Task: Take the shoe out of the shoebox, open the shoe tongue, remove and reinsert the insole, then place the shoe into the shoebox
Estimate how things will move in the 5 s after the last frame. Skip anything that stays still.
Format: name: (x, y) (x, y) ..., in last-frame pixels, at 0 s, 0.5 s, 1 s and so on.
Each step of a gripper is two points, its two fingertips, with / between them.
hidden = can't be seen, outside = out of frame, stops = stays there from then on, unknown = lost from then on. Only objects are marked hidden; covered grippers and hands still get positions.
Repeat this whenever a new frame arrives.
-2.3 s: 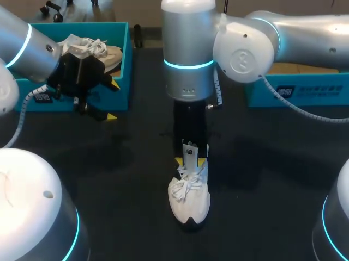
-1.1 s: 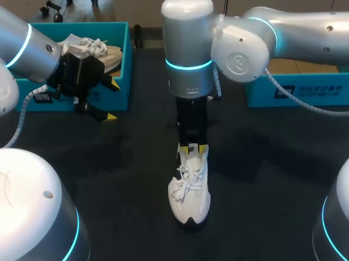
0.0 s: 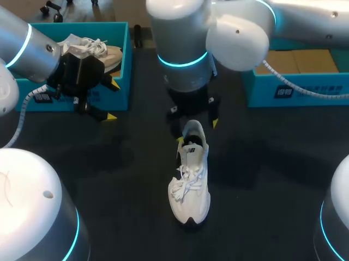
white sneaker: (190, 176) (190, 176) (190, 176) (190, 176) (190, 176) (190, 176) (192, 160) (194, 144) (206, 134) (220, 127) (246, 114)
robot's right gripper: (183, 141)/(210, 127) (188, 129)/(205, 106) (193, 135)/(197, 110) (195, 139)/(198, 115) (195, 140)/(197, 116) (195, 135)/(197, 123) (193, 126)/(194, 123) (197, 100)/(197, 96) (198, 88)/(199, 84) (207, 85)/(207, 81) (236, 69)/(236, 65)

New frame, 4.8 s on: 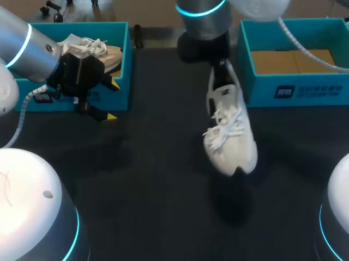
white sneaker: (229, 123) (272, 102) (278, 98) (289, 87) (309, 75) (329, 66) (340, 60) (344, 57) (346, 55) (344, 54) (338, 53)
robot's right gripper: (223, 78)/(223, 74) (256, 59)/(255, 55) (263, 55)/(262, 52) (265, 47)/(264, 43) (292, 37)/(291, 34) (306, 32)/(305, 29) (326, 29)/(325, 26) (325, 28)/(324, 25) (330, 29)/(329, 26) outside/(348, 24) outside

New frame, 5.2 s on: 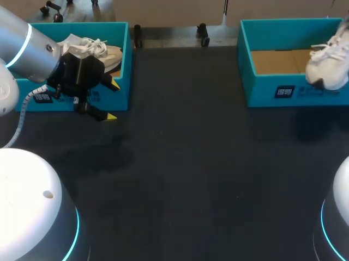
white sneaker: (336, 53) (322, 43) (319, 39) (317, 37) (316, 35) (314, 34) (310, 34) (307, 38) (305, 43) (304, 48) (302, 53)
robot's right gripper: outside outside outside outside outside outside outside outside outside outside (348, 48)/outside

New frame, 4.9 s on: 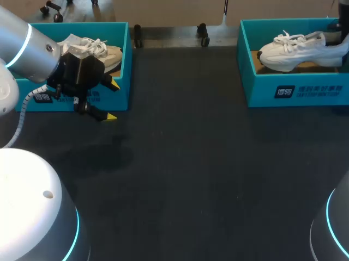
white sneaker: (303, 53) (301, 56) (301, 60) (302, 65) (304, 70) (306, 74) stops
robot's right gripper: (348, 47)/outside (346, 51)/outside (345, 55)/outside (347, 59)/outside outside outside outside outside (348, 64)/outside (340, 59)/outside (328, 59)/outside

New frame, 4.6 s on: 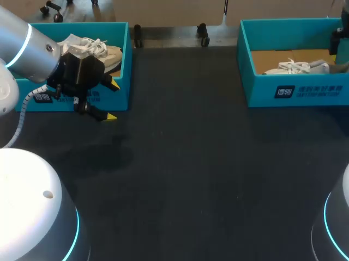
robot's left gripper: (117, 91)/(114, 118) (117, 91)/(114, 118) (117, 91)/(114, 118) (117, 91)/(114, 118) (117, 91)/(114, 118) (117, 88)/(110, 115) (102, 63)/(86, 88) (95, 57)/(74, 77) (92, 50)/(70, 68) (80, 44)/(57, 56) (72, 40)/(49, 47)
robot's right gripper: (336, 59)/outside (329, 60)/outside (332, 58)/outside (336, 58)/outside (338, 64)/outside (338, 76)/outside (338, 77)/outside (338, 76)/outside (332, 75)/outside (343, 73)/outside (346, 74)/outside

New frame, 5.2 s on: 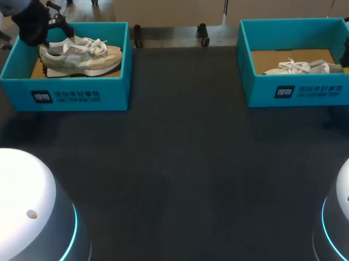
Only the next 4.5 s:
robot's left gripper: (73, 41)/(50, 46) (66, 33)/(44, 38) (65, 30)/(42, 36) (62, 29)/(38, 33) (53, 33)/(29, 31) (54, 40)/(29, 38) (51, 44)/(29, 45) (50, 52)/(33, 52) (51, 55)/(36, 55) (55, 60)/(41, 60)

